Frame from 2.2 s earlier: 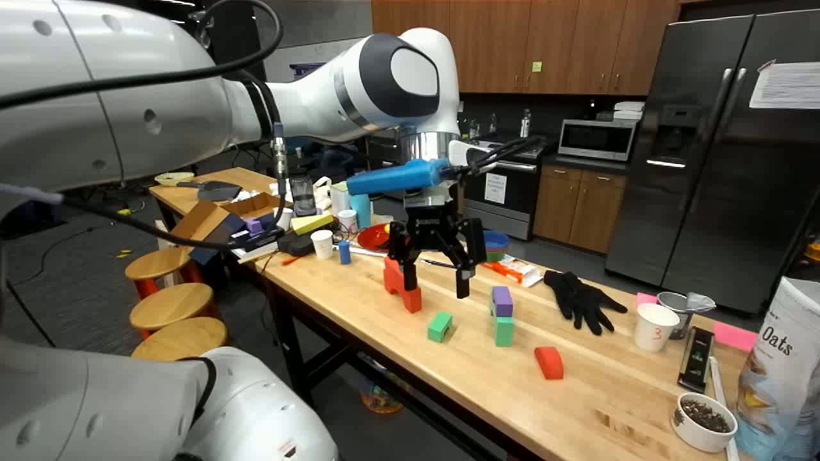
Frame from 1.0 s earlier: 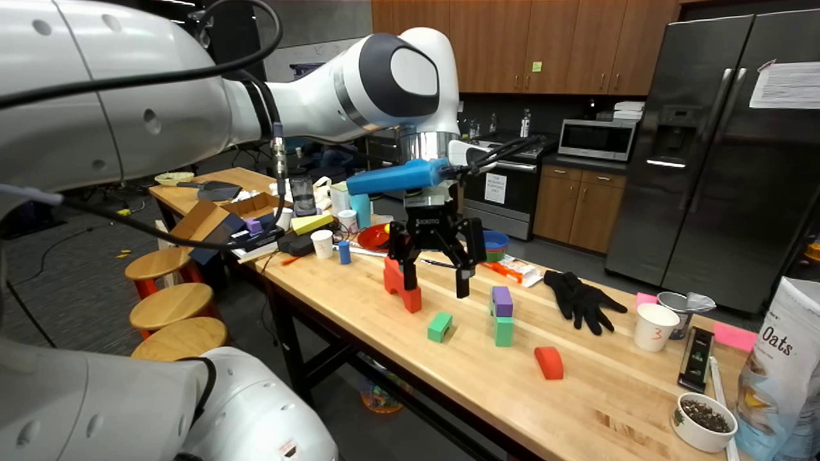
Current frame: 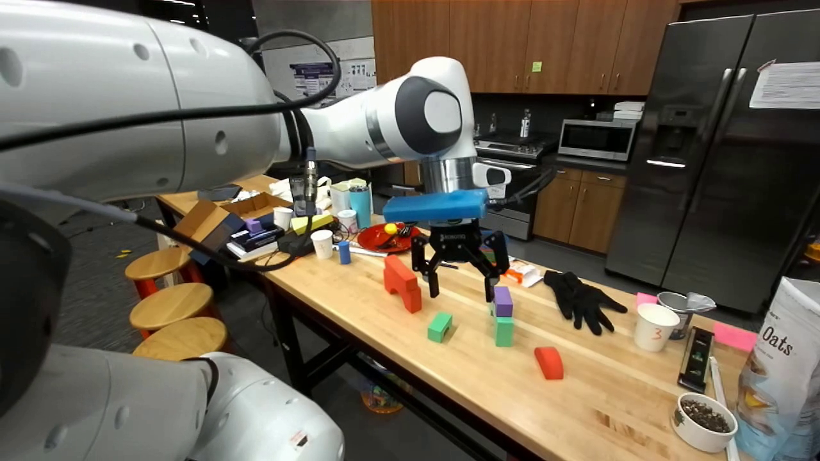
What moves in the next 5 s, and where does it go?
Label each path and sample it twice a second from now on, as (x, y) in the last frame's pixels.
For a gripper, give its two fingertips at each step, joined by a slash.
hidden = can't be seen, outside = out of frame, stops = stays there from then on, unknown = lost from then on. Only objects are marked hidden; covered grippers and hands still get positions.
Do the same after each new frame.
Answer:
gripper: (490, 301)/(439, 297) (477, 327)/(430, 317) (487, 322)/(444, 315) (480, 327)/(440, 320) (460, 331)/(425, 313) (453, 324)/(421, 303) (469, 324)/(434, 308) (478, 313)/(443, 299) (481, 296)/(447, 281) (474, 310)/(442, 292) (460, 307)/(431, 287)

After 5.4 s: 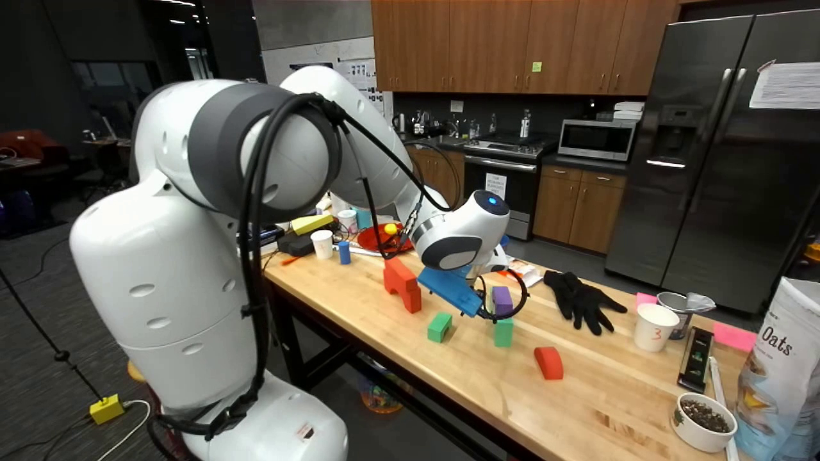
gripper: (462, 313)/(433, 293) (455, 319)/(427, 300) (452, 324)/(425, 305) (452, 327)/(426, 310) (444, 323)/(434, 316) (440, 320)/(436, 318) (449, 324)/(430, 313) (453, 323)/(424, 307) (455, 318)/(426, 304) (451, 322)/(422, 307) (449, 326)/(420, 311)

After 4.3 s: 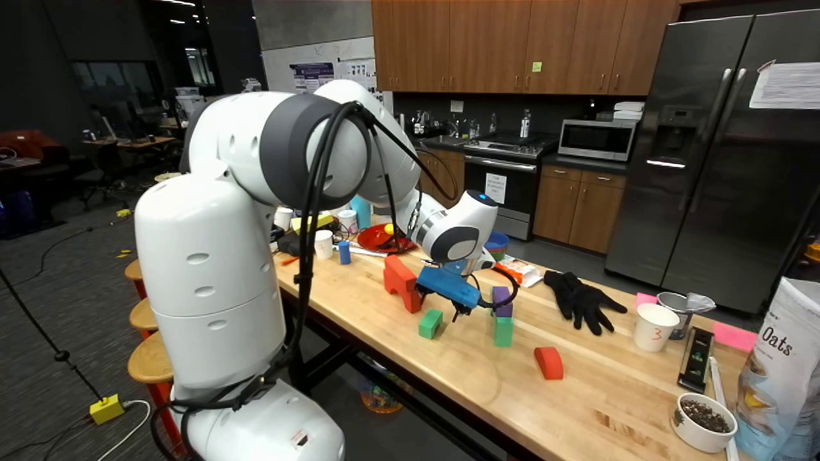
green triangular block: (430, 324) (430, 324) (430, 324) (435, 324) (451, 321) (466, 310) (478, 300) (487, 291) (493, 281) (496, 280) (499, 279)
gripper: (453, 320)/(423, 305) (450, 325)/(420, 310) (447, 328)/(420, 314) (441, 329)/(428, 322) (455, 328)/(442, 321) (482, 311)/(467, 306) (487, 305)/(471, 301) (498, 296)/(482, 292) (506, 282)/(488, 281) (514, 279)/(495, 280) (514, 281)/(495, 281)

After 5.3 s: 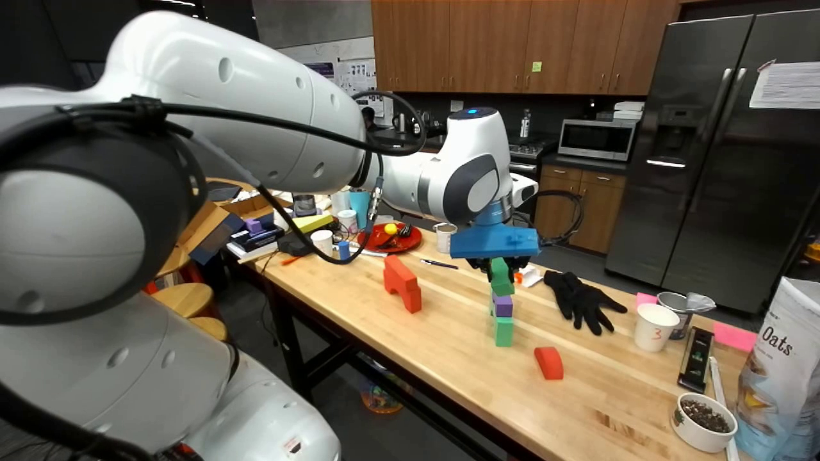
gripper: (512, 280)/(493, 280) (508, 295)/(489, 295) (516, 296)/(497, 297) (518, 287)/(500, 288) (521, 290)/(503, 291) (521, 285)/(505, 286) (504, 279)/(487, 279) (504, 291)/(487, 290) (506, 287)/(490, 286) (511, 282)/(495, 281) (512, 285)/(496, 283)

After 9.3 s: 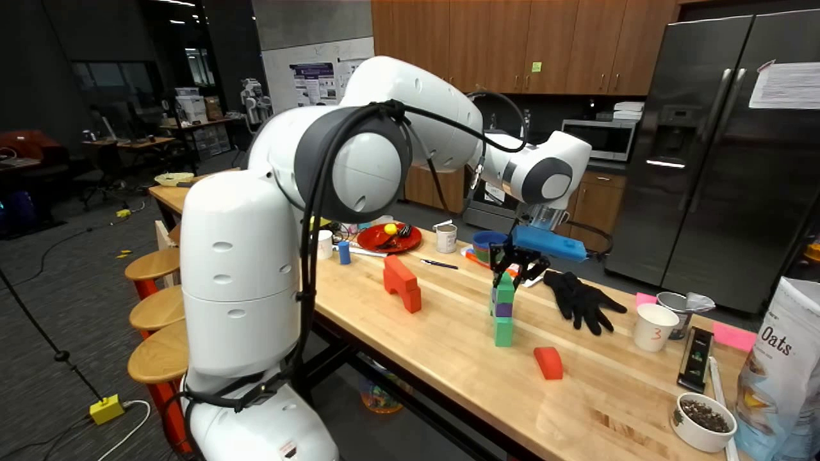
gripper: (511, 291)/(496, 287) (511, 289)/(495, 286) (510, 291)/(495, 287) (513, 292)/(493, 287) (523, 290)/(488, 281) (534, 284)/(497, 279) (540, 282)/(500, 278) (535, 303)/(493, 298) (534, 312)/(491, 310) (525, 309)/(482, 309) (513, 306)/(470, 310)

